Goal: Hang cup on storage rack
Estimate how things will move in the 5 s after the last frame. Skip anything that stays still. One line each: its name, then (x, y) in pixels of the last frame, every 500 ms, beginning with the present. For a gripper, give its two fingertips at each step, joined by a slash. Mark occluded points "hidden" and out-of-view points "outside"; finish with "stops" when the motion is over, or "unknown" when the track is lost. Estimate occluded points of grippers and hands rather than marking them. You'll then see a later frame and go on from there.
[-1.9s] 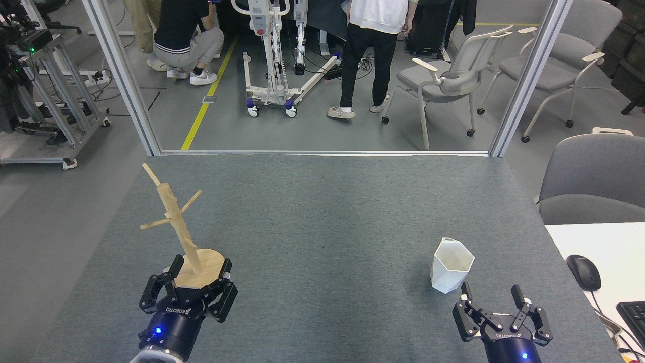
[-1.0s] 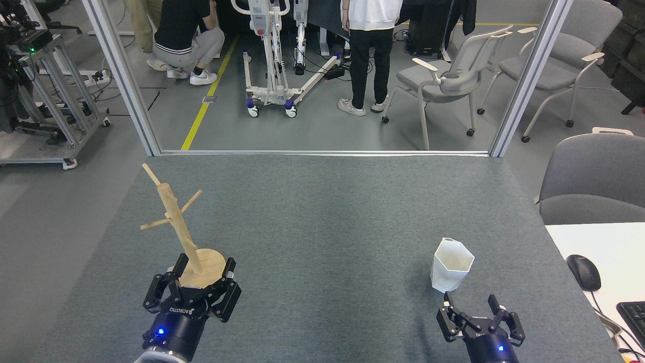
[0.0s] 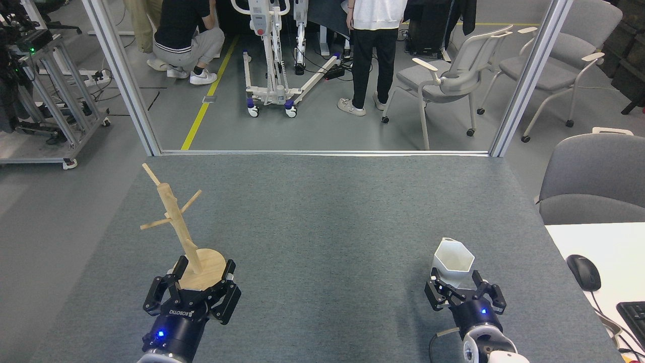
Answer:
white hexagonal cup: (451, 265) (454, 264) (453, 262) (451, 261) (463, 238) (428, 204) (357, 211) (352, 200) (353, 189) (342, 181) (335, 189)
robot's left gripper: (188, 257)/(231, 260) (189, 257)/(231, 261) (191, 255)/(234, 258) (194, 254)/(237, 257) (195, 254)/(238, 257) (217, 259)/(257, 268) (277, 274)/(316, 285) (287, 282)/(330, 287) (308, 259)/(353, 264) (315, 229)/(358, 236) (300, 226)/(344, 228)
robot's right gripper: (474, 274)/(437, 272) (476, 265)/(438, 263) (477, 256)/(439, 254) (460, 250)/(450, 250) (470, 226)/(468, 226) (436, 194)/(436, 194) (357, 197)/(357, 197) (352, 182)/(352, 182) (358, 171)/(358, 171) (345, 164)/(345, 164) (341, 172)/(341, 172)

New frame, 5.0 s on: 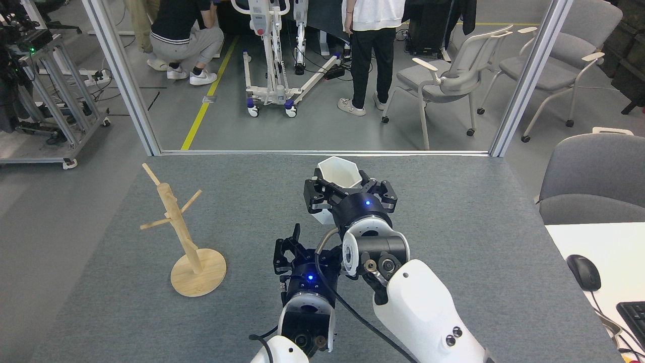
white hexagonal cup: (336, 189) (333, 193) (334, 193) (333, 194) (334, 193) (338, 188) (335, 179) (342, 188) (317, 231) (251, 286) (156, 289)
robot's left gripper: (301, 226)/(344, 228) (304, 215)/(347, 218) (303, 206)/(345, 210) (318, 200)/(337, 203) (326, 200)/(334, 201) (336, 194)/(343, 195) (342, 190)/(350, 192) (343, 197)/(348, 198) (317, 234)/(322, 235) (248, 288)/(253, 289) (146, 294)/(151, 294)
robot's right gripper: (342, 172)/(342, 172) (339, 176)/(339, 176) (339, 177)/(339, 177) (339, 179)/(339, 179) (365, 181)/(320, 181) (368, 178)/(322, 178) (358, 138)/(305, 140) (383, 112)/(328, 113) (478, 161)/(430, 157) (504, 261)/(460, 257) (510, 277)/(467, 273)

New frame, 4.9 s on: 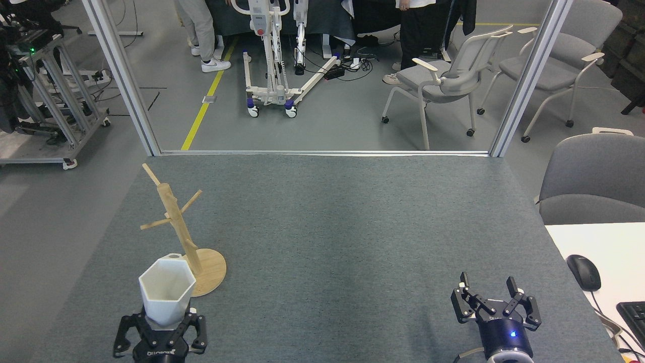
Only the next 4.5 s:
white hexagonal cup: (167, 290) (120, 285) (122, 264) (125, 250) (135, 247) (144, 246) (153, 248) (162, 250) stops
robot's left gripper: (166, 293)/(172, 293) (117, 291)/(122, 290) (113, 268)/(118, 268) (114, 255)/(118, 255) (127, 252)/(131, 252) (131, 251)/(139, 251) (125, 250)/(174, 252) (131, 253)/(180, 255) (157, 290)/(202, 296) (240, 318)/(285, 326)
robot's right gripper: (509, 280)/(467, 276) (509, 242)/(463, 239) (507, 253)/(461, 250) (500, 264)/(455, 260) (496, 265)/(451, 262) (493, 265)/(449, 262) (492, 265)/(448, 262) (494, 265)/(450, 263) (497, 260)/(453, 257) (506, 261)/(461, 257)

